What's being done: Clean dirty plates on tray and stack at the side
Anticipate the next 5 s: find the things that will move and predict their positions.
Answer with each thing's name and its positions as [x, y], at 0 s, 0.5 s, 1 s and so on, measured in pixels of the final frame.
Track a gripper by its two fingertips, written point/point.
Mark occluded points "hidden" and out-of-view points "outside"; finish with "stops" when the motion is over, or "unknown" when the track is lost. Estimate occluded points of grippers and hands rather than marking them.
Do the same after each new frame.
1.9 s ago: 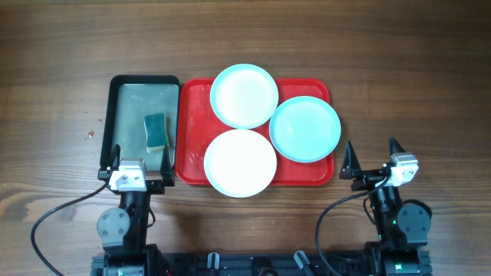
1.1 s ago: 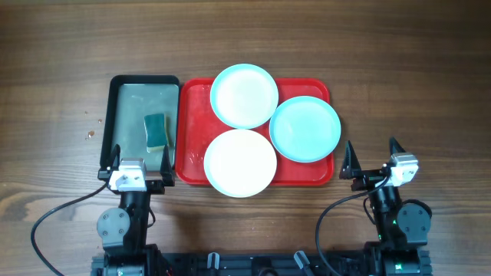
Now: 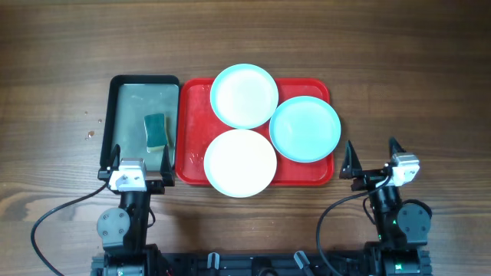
robot's left gripper: [121, 145]/[163, 146] [122, 145]/[164, 146] [122, 145]/[165, 146] [122, 145]/[165, 146] [122, 145]/[164, 146] [107, 124]/[149, 119] [128, 91]/[132, 90] [127, 107]/[143, 101] stops
robot's right gripper: [349, 142]/[389, 139] [364, 108]/[410, 107] [295, 109]/[301, 109] [277, 87]/[314, 87] [363, 77]/[363, 76] [358, 84]/[380, 80] [308, 81]/[342, 80] [278, 81]/[295, 79] [274, 83]/[286, 82] [274, 87]/[282, 86] [278, 92]/[279, 92]

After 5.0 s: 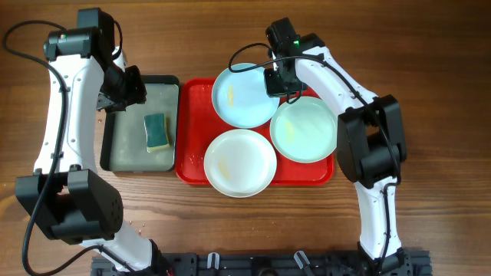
light blue plate: [245, 95] [245, 95] [245, 95] [244, 95] [244, 94] [244, 94] [244, 94] [244, 94] [244, 94] [233, 97] [232, 97]
green and yellow sponge: [156, 132] [156, 132] [156, 132] [156, 131] [138, 92] [129, 71] [130, 71] [130, 71] [130, 71] [154, 69] [215, 85]
robot's left gripper: [127, 107]/[142, 102] [124, 122]/[150, 112] [148, 129]/[167, 125] [150, 133]/[166, 130] [153, 115]/[153, 115] [129, 75]/[129, 75] [130, 76]/[130, 76] [130, 76]/[130, 76] [130, 76]/[130, 76] [150, 68]/[150, 68] [221, 82]/[221, 82]
robot's right gripper: [278, 92]/[279, 92] [277, 91]/[277, 91] [277, 91]/[278, 91] [277, 90]/[277, 90] [277, 91]/[277, 91] [277, 91]/[277, 91] [277, 91]/[277, 90] [277, 91]/[277, 90] [277, 90]/[277, 90] [266, 91]/[266, 91] [263, 90]/[264, 90]

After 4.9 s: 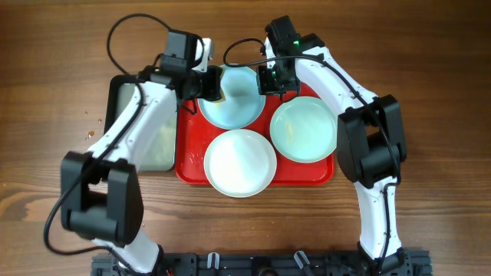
green and yellow sponge: [216, 84] [214, 88] [216, 94] [215, 92] [213, 91] [211, 92] [211, 96] [215, 99] [217, 91] [215, 87] [221, 92]
robot's left gripper: [215, 83]/[215, 83] [215, 85]/[215, 85] [217, 94]/[217, 94] [227, 96]/[227, 96] [225, 83]/[225, 83] [210, 90]/[210, 90] [210, 97]/[210, 97] [218, 99]/[218, 99] [226, 97]/[226, 97] [214, 86]/[214, 86] [221, 89]/[222, 89]

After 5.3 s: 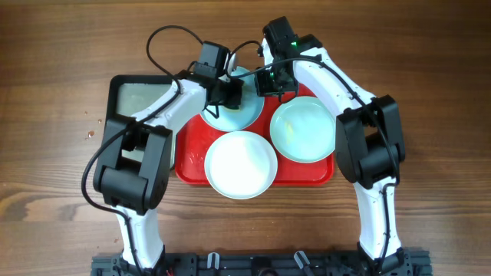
light blue plate: [232, 99] [228, 100] [226, 100] [226, 103] [228, 103] [227, 102] [225, 101] [224, 98] [224, 89] [181, 77] [155, 69]
green and yellow sponge: [233, 95] [230, 94] [213, 95] [218, 105] [235, 103] [220, 104] [174, 90] [136, 85] [126, 122] [142, 129] [147, 133]
robot's left gripper: [236, 94]/[238, 94] [231, 90]/[232, 90] [212, 94]/[213, 93] [218, 106]/[220, 106] [236, 102]/[237, 102] [225, 105]/[226, 105] [211, 76]/[212, 76] [116, 83]/[116, 83] [116, 121]/[116, 121] [142, 128]/[142, 128] [146, 130]/[146, 130]
robot's right gripper: [262, 92]/[262, 92] [258, 94]/[258, 94] [257, 94]/[257, 94] [257, 95]/[257, 95] [258, 95]/[258, 95] [258, 95]/[258, 95] [251, 95]/[263, 94] [254, 100]/[260, 99] [255, 89]/[255, 89] [215, 66]/[215, 66] [184, 52]/[185, 51]

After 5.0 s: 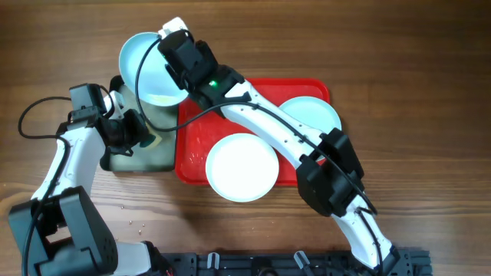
light blue plate: [155, 69] [140, 62] [141, 63] [145, 63] [148, 64] [185, 64] [270, 51] [349, 71] [358, 78] [366, 82] [366, 85]
robot's right gripper: [184, 52]/[185, 51] [161, 39]/[161, 39] [142, 40]/[142, 40] [142, 39]/[142, 39] [147, 42]/[147, 41] [204, 51]/[204, 51] [316, 44]/[316, 44] [385, 80]/[385, 80] [395, 87]/[395, 87] [403, 89]/[404, 89] [401, 94]/[401, 94]

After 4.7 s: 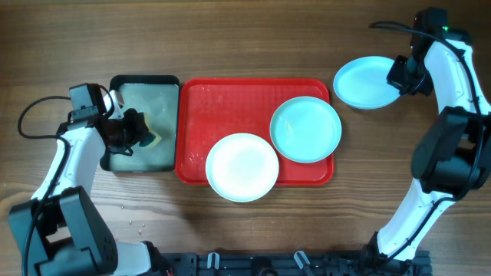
white plate: [242, 167] [242, 167] [242, 167] [242, 167] [241, 165] [231, 153] [222, 141] [220, 130] [223, 122] [226, 113] [228, 110]
robot's right gripper: [404, 90]/[404, 90] [397, 102]/[397, 102] [392, 89]/[413, 96] [294, 135]/[309, 136] [273, 158]/[283, 156] [276, 163]/[284, 161] [262, 152]/[262, 152] [259, 116]/[259, 116] [254, 91]/[269, 88] [253, 99]/[262, 98] [259, 98]/[266, 97]

